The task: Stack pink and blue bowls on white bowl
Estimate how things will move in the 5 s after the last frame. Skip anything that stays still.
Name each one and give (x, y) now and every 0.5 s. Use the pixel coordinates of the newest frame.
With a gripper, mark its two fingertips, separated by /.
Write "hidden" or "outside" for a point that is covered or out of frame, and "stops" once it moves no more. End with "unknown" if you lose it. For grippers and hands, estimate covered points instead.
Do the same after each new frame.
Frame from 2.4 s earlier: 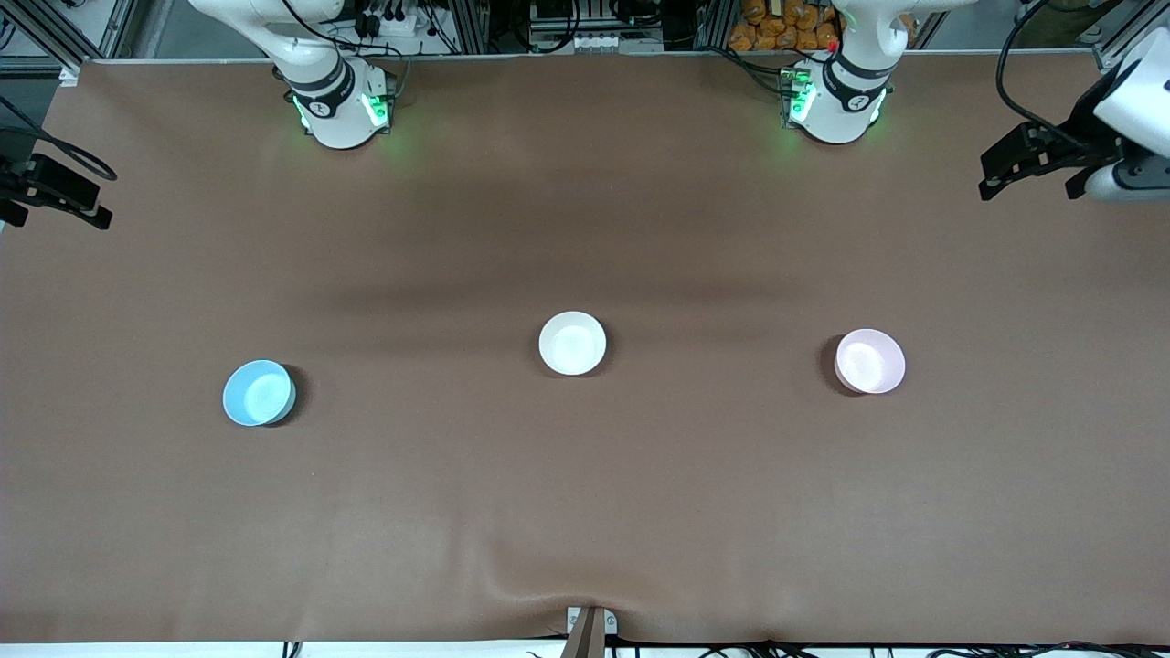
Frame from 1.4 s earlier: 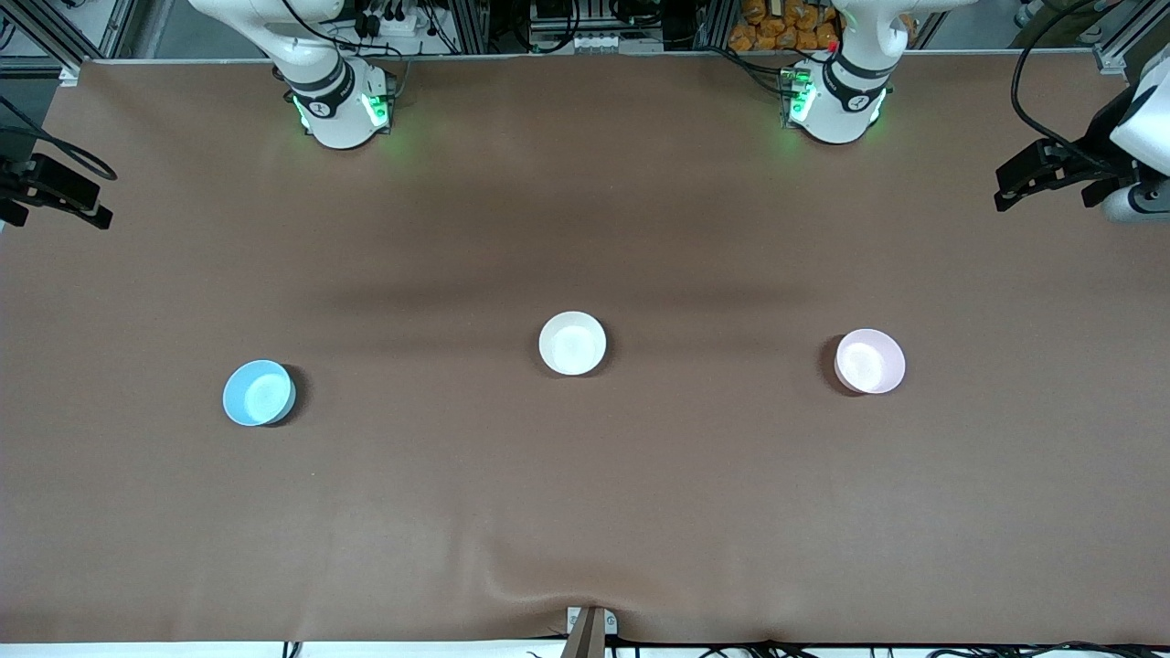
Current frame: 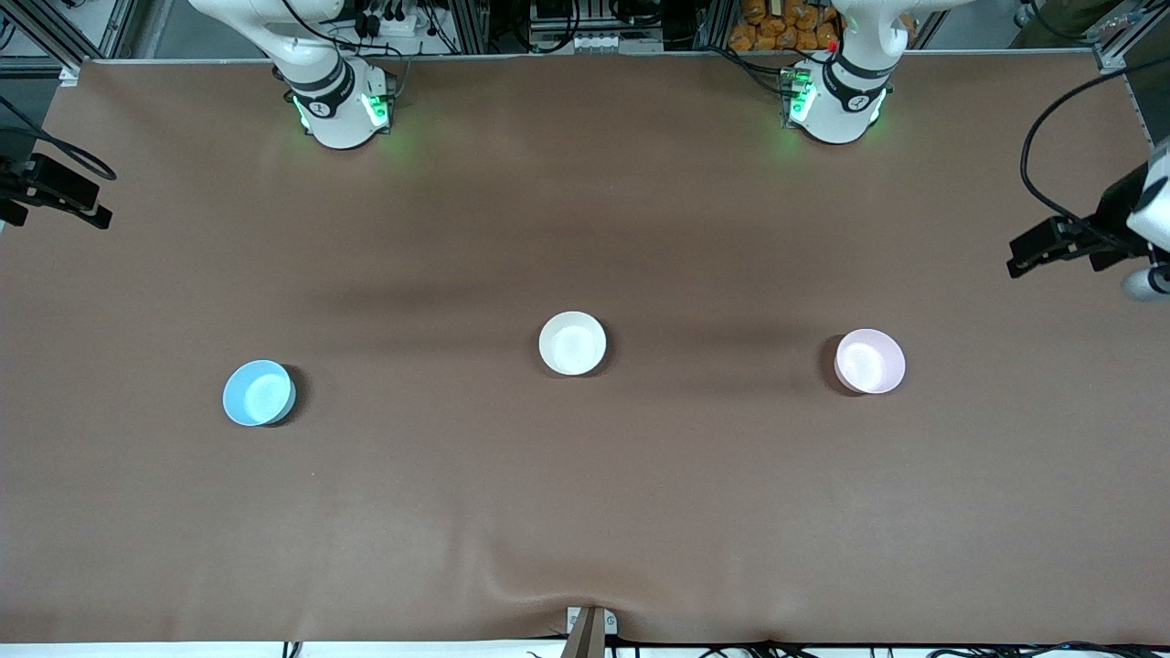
pink bowl: (870, 362) (870, 362) (870, 362) (870, 362) (870, 362) (870, 362) (870, 362) (839, 357) (766, 339) (646, 320) (578, 330)
robot's left gripper: (1014, 272)/(1090, 264) (1007, 302)/(1077, 293) (982, 329)/(1046, 320) (945, 351)/(1001, 344) (918, 357)/(968, 350) (895, 362)/(941, 355) (892, 362)/(914, 359) (879, 362)/(880, 362) (799, 334)/(800, 334) (672, 308)/(673, 308) (599, 320)/(600, 320)
robot's right gripper: (28, 219)/(106, 221) (28, 219)/(106, 221) (28, 219)/(106, 221) (28, 219)/(106, 221) (28, 219)/(106, 221) (28, 219)/(106, 221) (28, 219)/(106, 221) (22, 227)/(100, 230) (65, 277)/(136, 280) (120, 317)/(183, 320) (133, 335)/(192, 340)

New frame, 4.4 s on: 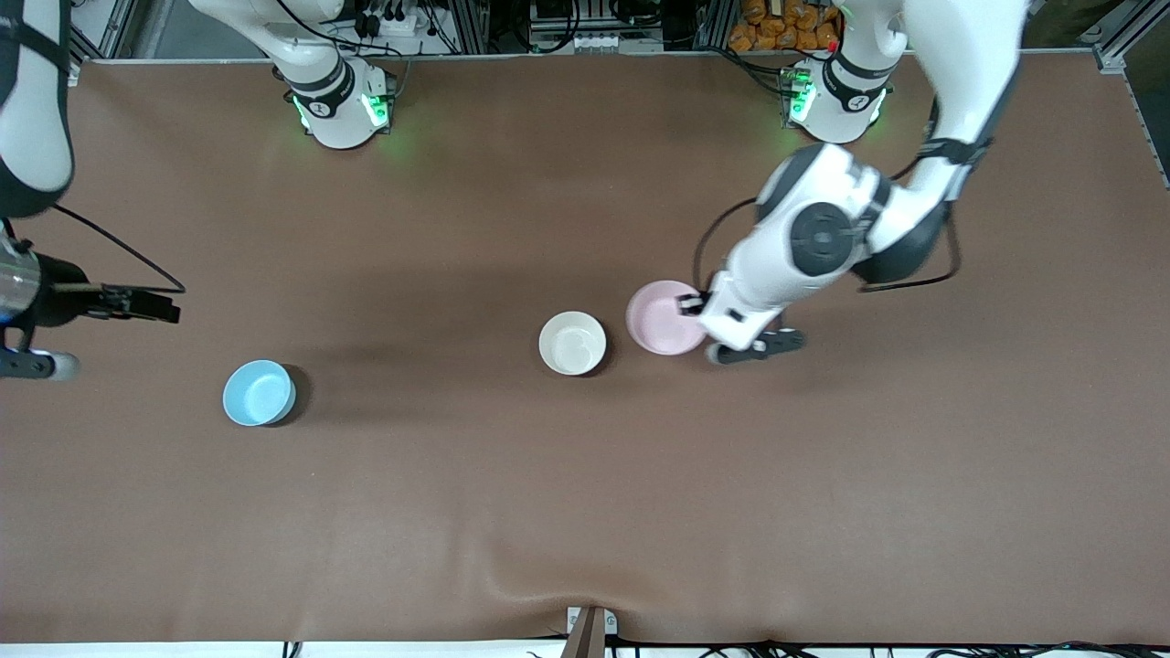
pink bowl: (667, 318) (580, 328) (571, 335) stops
blue bowl: (260, 393) (260, 393) (260, 393) (260, 393) (260, 393) (260, 393) (260, 393) (261, 390) (279, 382) (348, 364) (417, 346)
robot's left gripper: (699, 310)/(700, 310) (606, 317)/(607, 317) (592, 323)/(593, 322) (594, 324)/(595, 324) (594, 337)/(625, 324) (765, 354)/(822, 332) (904, 345)/(967, 325) (931, 315)/(999, 295) (989, 294)/(1065, 282) (1031, 252)/(1110, 244) (1023, 236)/(1100, 227)
robot's right gripper: (111, 312)/(175, 315) (134, 334)/(195, 339) (123, 334)/(182, 340) (154, 349)/(209, 355) (172, 365)/(221, 374) (169, 384)/(216, 395) (208, 384)/(250, 395) (234, 378)/(256, 383) (234, 383)/(236, 383) (246, 370)/(248, 370) (371, 343)/(373, 344)

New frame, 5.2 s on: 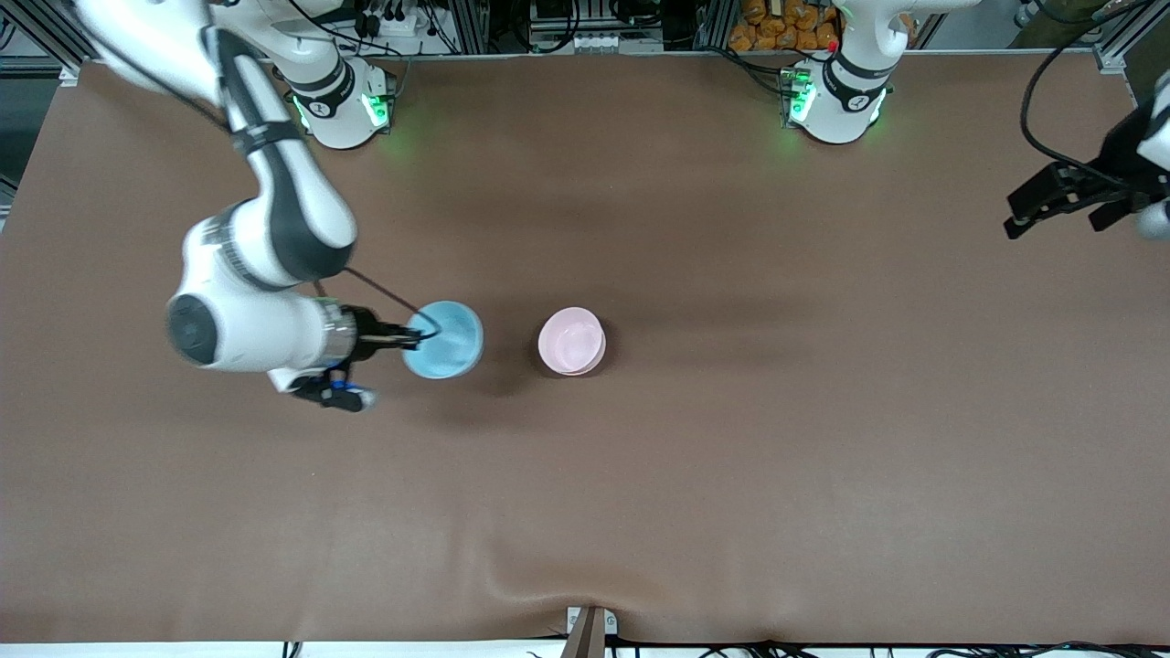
blue bowl: (442, 340) (524, 329) (568, 334) (576, 333) (578, 333) (572, 340) stops
robot's left gripper: (1012, 233)/(1089, 225) (990, 232)/(1068, 225) stops
robot's right gripper: (416, 335)/(417, 335) (501, 321)/(502, 322) (546, 324)/(547, 324) (554, 322)/(556, 322) (558, 319)/(559, 320) (551, 324)/(552, 325) (539, 314)/(565, 333) (456, 339)/(498, 358) (298, 354)/(347, 363) (149, 295)/(205, 296) (68, 236)/(137, 236)

